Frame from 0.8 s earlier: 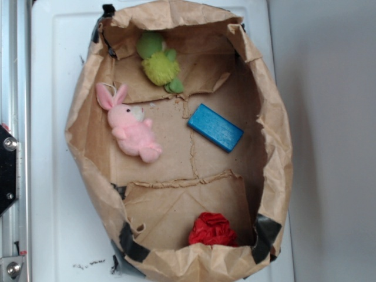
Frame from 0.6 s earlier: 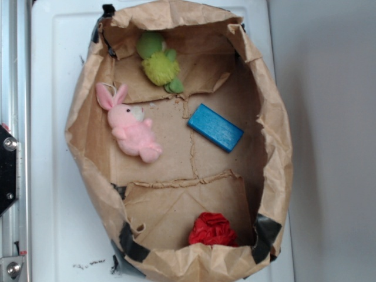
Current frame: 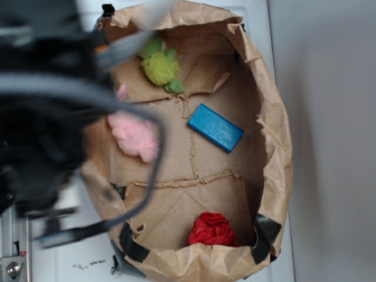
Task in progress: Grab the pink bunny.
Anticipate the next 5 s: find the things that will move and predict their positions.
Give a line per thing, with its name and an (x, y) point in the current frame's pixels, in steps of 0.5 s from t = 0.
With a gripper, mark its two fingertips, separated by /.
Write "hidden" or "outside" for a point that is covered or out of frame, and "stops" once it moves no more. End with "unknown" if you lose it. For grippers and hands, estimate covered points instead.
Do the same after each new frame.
black robot gripper: (50, 109)/(68, 197) (179, 73)/(217, 145) (166, 84)/(222, 123) (127, 106)/(180, 149) (131, 105)/(173, 156) (135, 105)/(166, 163) (145, 104)/(159, 166) (154, 103)/(154, 167) (152, 107)/(142, 169) (156, 116)/(135, 172) (155, 125)/(131, 173)

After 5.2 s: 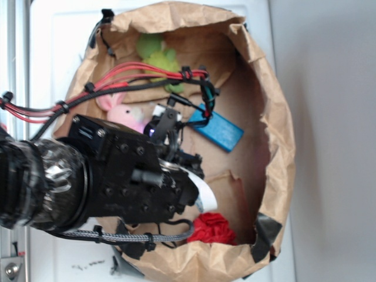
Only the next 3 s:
pink plush bunny: (130, 126) (129, 131) (128, 136) (139, 138) (149, 136) (157, 125) (164, 115)
black robot gripper: (153, 127)/(129, 173) (149, 136)/(132, 166) (146, 144)/(134, 162) (157, 141)/(149, 163) (169, 134)/(163, 159) (180, 122)/(175, 149) (190, 110)/(187, 138)

